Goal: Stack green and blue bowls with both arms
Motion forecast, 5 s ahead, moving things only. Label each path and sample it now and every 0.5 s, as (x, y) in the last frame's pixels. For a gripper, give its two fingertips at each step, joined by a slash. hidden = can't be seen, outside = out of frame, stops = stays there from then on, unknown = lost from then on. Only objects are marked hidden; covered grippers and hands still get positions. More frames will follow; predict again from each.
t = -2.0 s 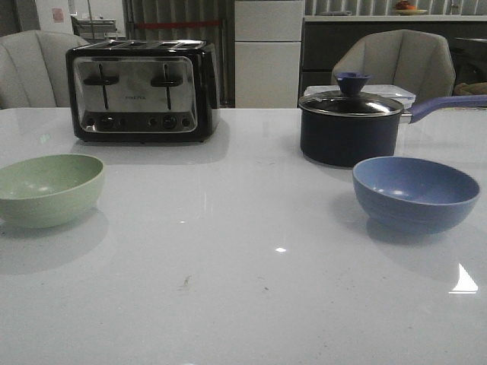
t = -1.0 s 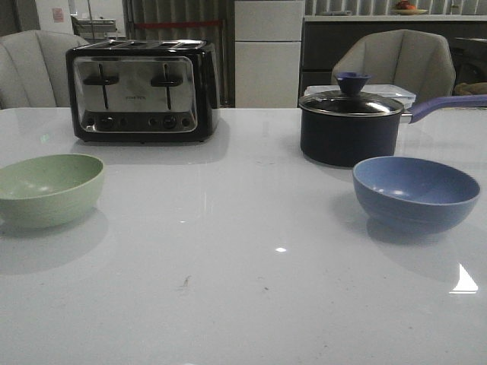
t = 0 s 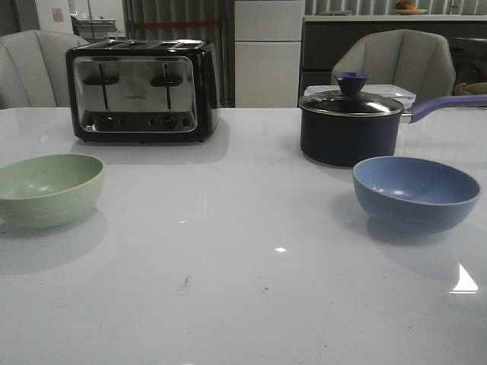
blue bowl: (416, 195) (416, 195) (416, 195) (416, 195) (411, 189) (385, 156) (334, 131) (241, 213) (238, 233) stops
robot's right gripper: outside outside outside (456, 173)/outside (449, 200)/(485, 199) (456, 191)/(474, 190) (369, 123)/(385, 122) (285, 205)/(301, 203) (272, 228)/(309, 221) (293, 124)/(333, 114) (476, 98)/outside

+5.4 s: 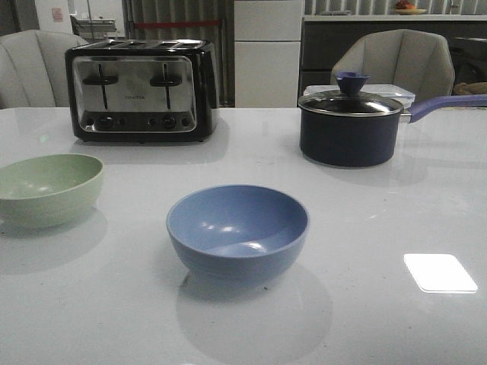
green bowl: (46, 190) (46, 190) (46, 190) (46, 190) (48, 190) (47, 176) (103, 105) (191, 120) (236, 188) (237, 212) (237, 212)
robot's left gripper: outside outside outside outside/(27, 184) (1, 196)/(22, 198) (3, 179)/(13, 180) (37, 68)/(47, 68) (169, 110)/(178, 111) (196, 184)/(204, 186) (192, 190)/(221, 195) (140, 36)/(175, 35)

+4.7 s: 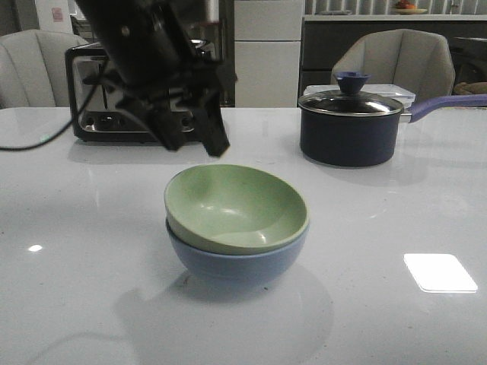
robot's left gripper: (186, 146)/(217, 150) (67, 27)/(100, 28) outside outside outside outside outside outside outside outside outside

